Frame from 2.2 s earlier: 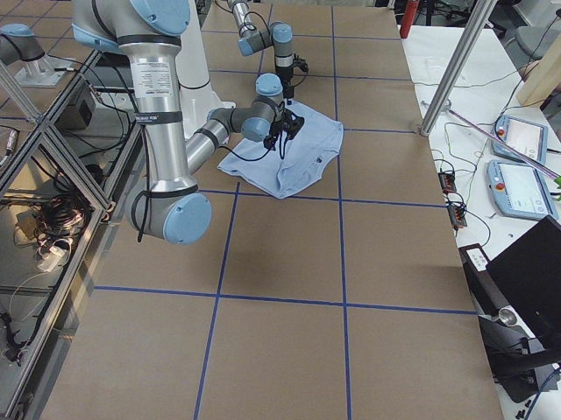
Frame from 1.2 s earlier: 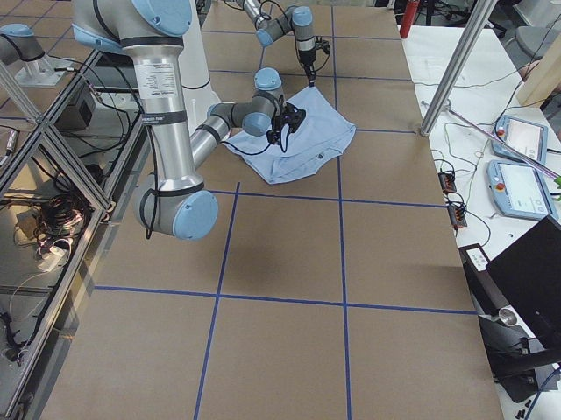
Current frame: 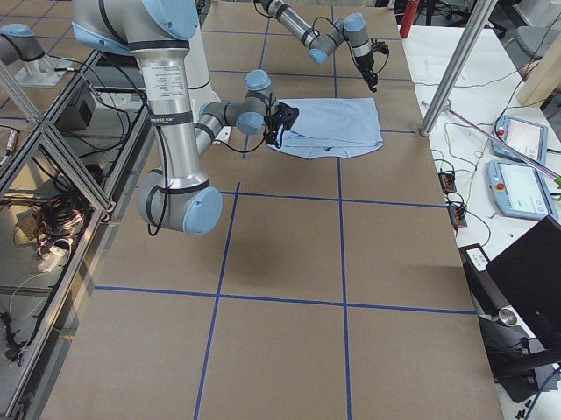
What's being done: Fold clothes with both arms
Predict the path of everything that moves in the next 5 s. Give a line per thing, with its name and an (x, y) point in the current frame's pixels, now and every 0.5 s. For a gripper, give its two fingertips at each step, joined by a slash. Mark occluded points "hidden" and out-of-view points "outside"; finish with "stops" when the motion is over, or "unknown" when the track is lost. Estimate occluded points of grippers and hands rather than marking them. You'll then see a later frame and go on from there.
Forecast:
robot's left gripper: (374, 92)/(374, 93) (363, 89)/(366, 91) (361, 90)/(364, 92) (360, 90)/(363, 92) (359, 89)/(362, 91) (357, 87)/(360, 89) (357, 87)/(359, 89) (355, 88)/(358, 90) (327, 93)/(330, 94) (286, 98)/(289, 100) (271, 99)/(275, 102)
robot's right gripper: (289, 128)/(278, 144) (280, 130)/(271, 147) (281, 133)/(272, 149) (278, 135)/(270, 150) (278, 137)/(270, 150) (277, 140)/(272, 150) (276, 142)/(274, 146) (275, 139)/(275, 139) (274, 135)/(274, 135) stops

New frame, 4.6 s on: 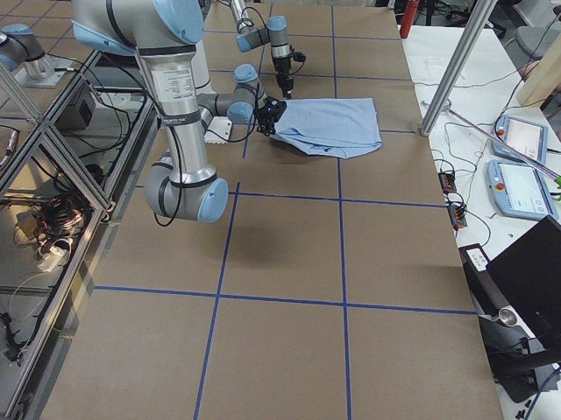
light blue shirt: (325, 128) (325, 128) (325, 128) (324, 128) (321, 128) (317, 129) (314, 131) (321, 132) (326, 131) (331, 129) (334, 128)
robot's left gripper: (282, 98)/(286, 100) (271, 100)/(275, 102) (267, 101)/(271, 104) (267, 103)/(268, 104) (261, 96)/(261, 96) (256, 80)/(256, 80) (289, 80)/(289, 80) (322, 85)/(322, 85) (341, 92)/(341, 92) (361, 89)/(363, 91) (364, 81)/(366, 84)
robot's right gripper: (274, 133)/(274, 134) (274, 133)/(273, 133) (274, 132)/(273, 133) (274, 132)/(273, 133) (265, 133)/(265, 133) (260, 120)/(260, 121) (294, 117)/(293, 118) (323, 124)/(322, 125) (340, 132)/(340, 132) (364, 136)/(360, 143) (375, 136)/(368, 154)

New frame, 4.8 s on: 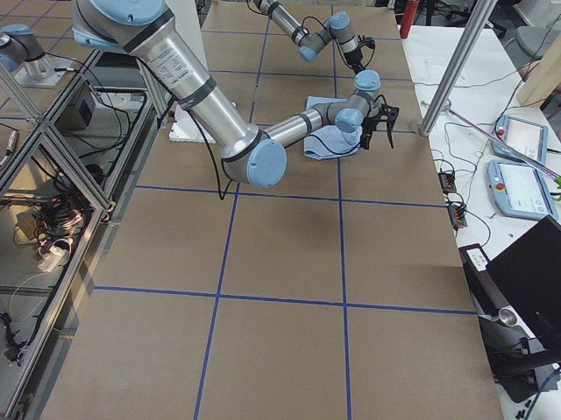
robot's left gripper: (364, 85)/(367, 87) (364, 64)/(364, 68) (363, 23)/(361, 28) outside outside outside outside outside stops
robot's right gripper: (373, 132)/(366, 149) (378, 159)/(373, 178) (383, 211)/(383, 237) (364, 239)/(365, 267) (358, 241)/(360, 269) (355, 242)/(356, 270) (346, 247)/(346, 275) (343, 247)/(344, 274) (340, 244)/(342, 271) (334, 246)/(335, 273) (334, 243)/(335, 271)

